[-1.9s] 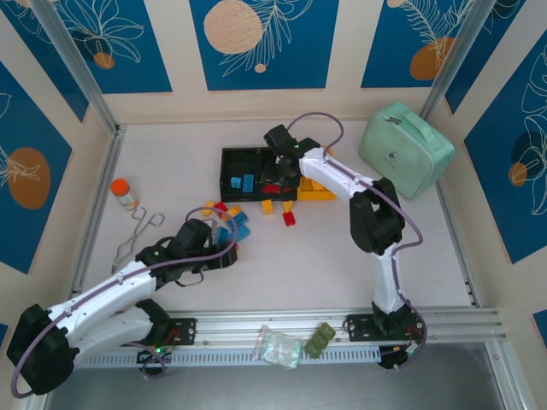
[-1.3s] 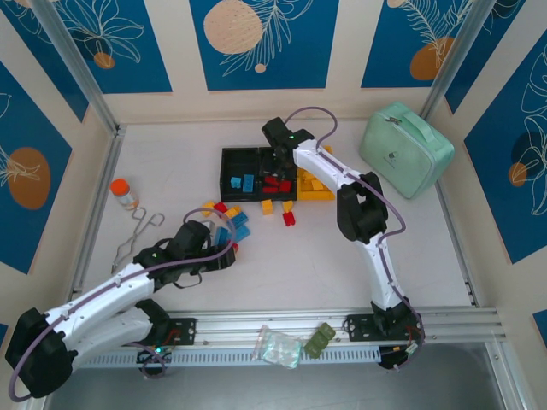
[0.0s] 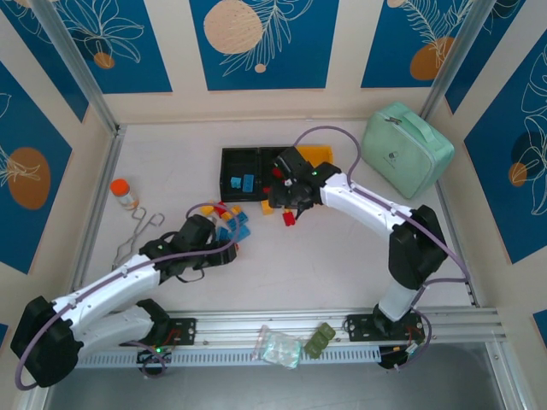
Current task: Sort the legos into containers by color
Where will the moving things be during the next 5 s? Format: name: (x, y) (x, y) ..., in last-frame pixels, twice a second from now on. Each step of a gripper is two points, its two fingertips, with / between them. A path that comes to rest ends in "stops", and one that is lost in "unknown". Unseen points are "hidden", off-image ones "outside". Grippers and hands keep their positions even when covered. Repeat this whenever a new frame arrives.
small red lego brick: (289, 219) hidden hidden hidden hidden hidden hidden hidden (275, 182) stops
robot's left gripper: (214, 254)/(231, 251) (220, 252)/(237, 249) (221, 252)/(238, 248) (221, 252)/(238, 249) (223, 252)/(240, 248) (225, 251)/(242, 247) (223, 252)/(240, 248) (223, 252)/(240, 249) (219, 254)/(236, 250) (216, 251)/(234, 248) (221, 245)/(239, 245)
robot's right gripper: (277, 201)/(294, 201) (284, 220)/(302, 218) (285, 222)/(300, 219) (287, 222)/(296, 220) (285, 218)/(293, 216) (279, 186)/(286, 186) (275, 181)/(282, 180) (270, 178)/(282, 177) (269, 181)/(282, 180) (282, 201)/(297, 200) (299, 240)/(314, 239)

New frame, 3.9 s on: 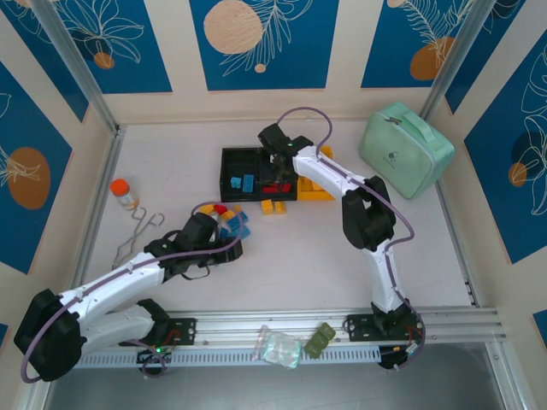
red lego brick: hidden hidden hidden (232, 251) (238, 242) (252, 220) (265, 198) (273, 184) hidden hidden (279, 165)
robot's left gripper: (222, 252)/(239, 248) (215, 254)/(233, 251) (220, 245)/(238, 245) (223, 246)/(241, 247) (233, 247)/(240, 248) (242, 229)/(249, 230) (272, 190)/(279, 191) (274, 169)/(280, 170) (277, 168)/(288, 169) (270, 170)/(284, 171) (253, 188)/(269, 190)
robot's right gripper: (269, 180)/(282, 179) (276, 191)/(290, 190) (295, 234)/(310, 232) (299, 241)/(314, 240) (299, 242)/(314, 242) (300, 248)/(313, 247) (304, 250)/(317, 250) stops

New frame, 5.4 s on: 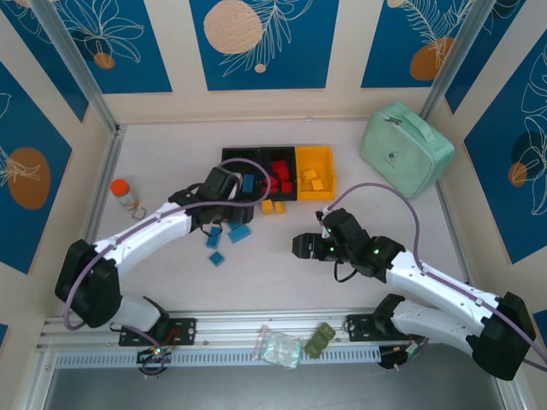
small blue lego brick: (216, 258) (216, 258) hidden hidden hidden hidden hidden hidden (242, 167) stops
robot's left gripper: (229, 210)/(248, 212) (204, 240)/(225, 241) (201, 262)/(224, 258) (207, 262)/(220, 259) (213, 249)/(224, 247) (228, 199)/(238, 198) (236, 172)/(246, 171) (235, 173)/(249, 172) (223, 180)/(240, 179) (206, 214)/(223, 213) (200, 235)/(218, 235)
robot's right gripper: (296, 244)/(316, 244) (285, 248)/(303, 247) (284, 250)/(301, 248) (282, 250)/(299, 248) (281, 249)/(298, 247) (280, 250)/(297, 248) (282, 251)/(299, 249) (283, 251)/(301, 249) (280, 248)/(297, 246) (276, 245)/(293, 241) (273, 249)/(291, 244)

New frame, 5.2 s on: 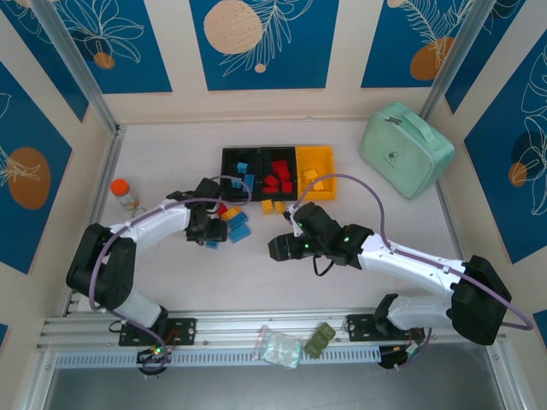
long blue lego brick: (214, 237) (214, 237) (227, 213) (243, 182) (244, 173) (244, 173) hidden (244, 173) stops
robot's left gripper: (202, 237)/(220, 237) (210, 240)/(218, 241) (216, 212)/(224, 212) (236, 177)/(244, 178) (235, 172)/(247, 173) (231, 173)/(248, 174) (224, 184)/(243, 185) (206, 223)/(225, 221) (200, 241)/(219, 238) stops
robot's right gripper: (273, 248)/(290, 243) (272, 248)/(289, 243) (274, 247)/(292, 242) (286, 245)/(303, 243) (290, 246)/(308, 244) (291, 247)/(309, 245) (292, 242)/(311, 240) (275, 226)/(294, 224) (264, 211)/(281, 208) (263, 205)/(277, 202) (264, 206)/(271, 204)

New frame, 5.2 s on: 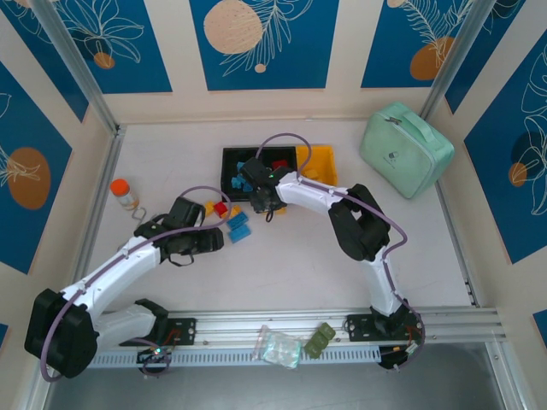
robot's left gripper: (200, 244)/(219, 241) (200, 244)/(219, 241) (210, 241)/(228, 238) (217, 241)/(235, 238) stops
robot's right gripper: (264, 206)/(271, 204) (268, 206)/(276, 204) (307, 179)/(315, 179) (317, 162)/(324, 163) (319, 157)/(329, 158) (312, 161)/(326, 161) (295, 191)/(311, 191) (278, 210)/(296, 209) (276, 210)/(294, 209) (278, 206)/(287, 206) (278, 212)/(284, 211)

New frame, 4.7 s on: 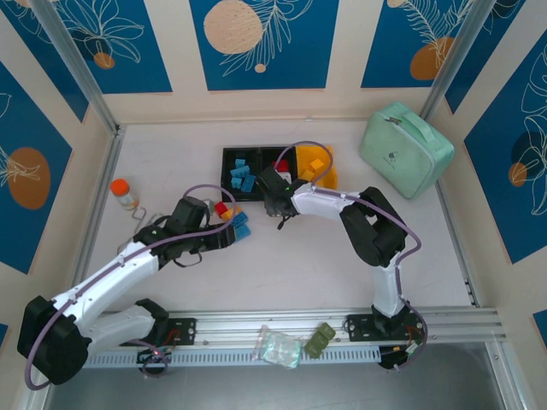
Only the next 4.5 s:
robot's left gripper: (213, 239)/(231, 235) (217, 238)/(235, 235) (219, 238)/(237, 234) (219, 237)/(237, 234) (219, 237)/(237, 233) (218, 237)/(237, 233) (206, 230)/(226, 225) (187, 221)/(211, 209) (191, 212)/(213, 197) (194, 216)/(213, 201)
robot's right gripper: (277, 207)/(285, 206) (281, 208)/(287, 207) (298, 192)/(304, 192) (314, 164)/(320, 165) (320, 160)/(326, 161) (318, 165)/(331, 166) (306, 176)/(320, 177) (306, 209)/(320, 210) (315, 217)/(329, 219) (317, 220)/(331, 222)

